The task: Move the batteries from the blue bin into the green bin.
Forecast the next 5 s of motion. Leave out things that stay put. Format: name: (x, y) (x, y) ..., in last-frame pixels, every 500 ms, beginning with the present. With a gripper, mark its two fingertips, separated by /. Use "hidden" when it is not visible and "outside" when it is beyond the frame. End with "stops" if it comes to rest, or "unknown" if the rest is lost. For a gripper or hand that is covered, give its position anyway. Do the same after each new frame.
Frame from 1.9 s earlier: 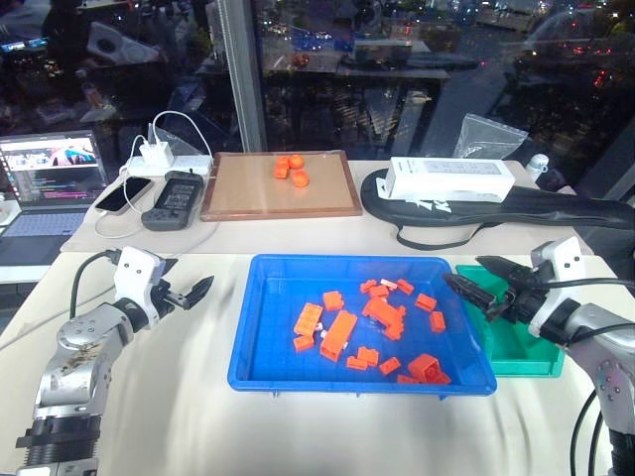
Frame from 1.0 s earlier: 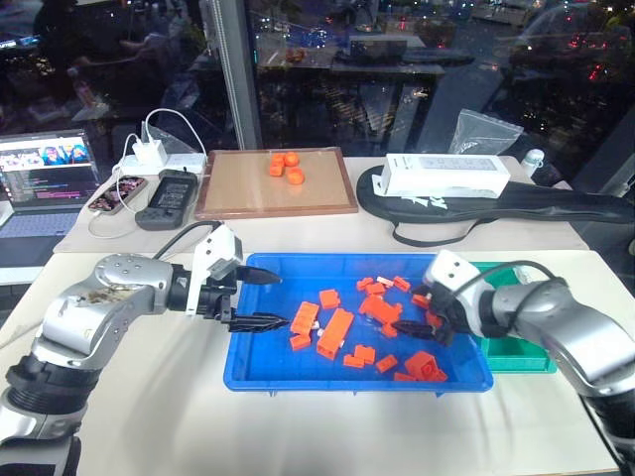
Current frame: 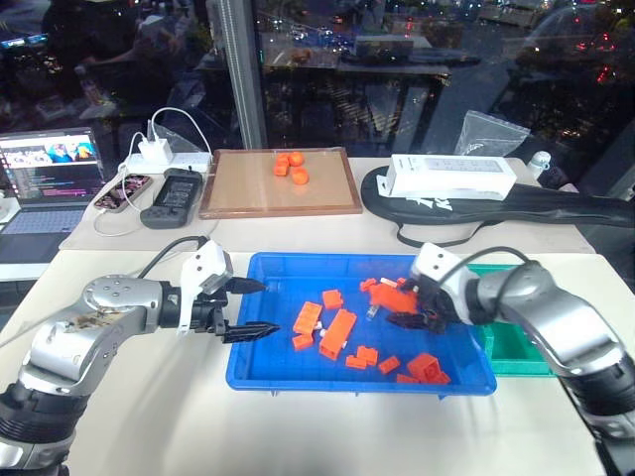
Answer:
white battery: (375, 308) (376, 312) (375, 313) (375, 313) (386, 311) (456, 297) (490, 303) (481, 325) hidden hidden hidden
white battery: (389, 283) (391, 289) (390, 289) (390, 289) hidden (495, 290) (497, 297) hidden hidden hidden hidden
stepped orange block: (394, 299) (421, 350) (420, 352) (420, 352) (420, 352) (419, 351) stops
long orange block: (337, 334) (337, 339) (335, 340) (335, 340) (335, 340) (335, 340) (331, 340) (330, 340) (331, 340) (330, 340) (362, 318)
flat orange brick: (308, 318) (308, 318) (307, 315) (302, 309) (302, 309) (301, 309) stops
square orange block: (425, 368) (426, 384) (425, 385) stops
left gripper: (281, 327)/(267, 288) (281, 327)/(268, 287) (280, 329)/(268, 289) (281, 329)/(268, 289) (283, 329)/(270, 289) (292, 329)/(283, 289) (300, 331)/(293, 291) (297, 334)/(287, 294) (292, 335)/(280, 295) stops
right gripper: (386, 317)/(399, 289) (419, 372)/(421, 322) (396, 319)/(403, 279) (373, 332)/(384, 300) (378, 328)/(391, 298) (450, 314)/(462, 284) (480, 308)/(492, 275) (441, 292)/(448, 248) (381, 335)/(363, 293) (348, 347)/(326, 319) (373, 324)/(359, 301)

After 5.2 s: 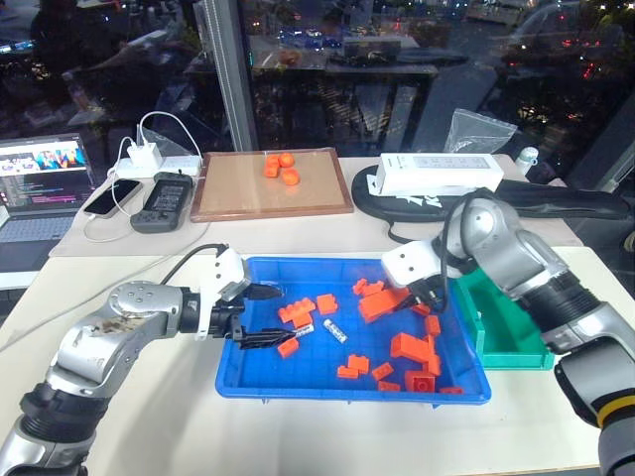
white battery: (335, 331) (338, 328) (340, 326) (354, 312) (426, 277) (494, 293) hidden (501, 309) stops
white battery: (302, 331) (301, 331) (302, 331) (302, 331) (302, 332) (300, 332) (302, 331) (301, 331) (299, 333) (344, 328) (418, 317)
long orange block: (384, 302) (408, 298) hidden (409, 299) (410, 301) (407, 299) hidden hidden hidden hidden hidden
left gripper: (297, 333)/(283, 293) (296, 332)/(282, 293) (293, 333)/(280, 293) (294, 332)/(281, 291) (307, 320)/(295, 280) (314, 299)/(302, 259) (291, 302)/(278, 264) (273, 314)/(260, 276) (269, 317)/(253, 279) (283, 306)/(267, 269) (309, 288)/(294, 252)
right gripper: (393, 310)/(383, 286) (361, 311)/(351, 269) (331, 329)/(342, 300) (351, 317)/(350, 303) (424, 282)/(430, 273) (480, 280)/(496, 256) (396, 327)/(409, 286) (325, 348)/(328, 314) (303, 347)/(306, 321) (344, 338)/(350, 315) (424, 317)/(434, 300)

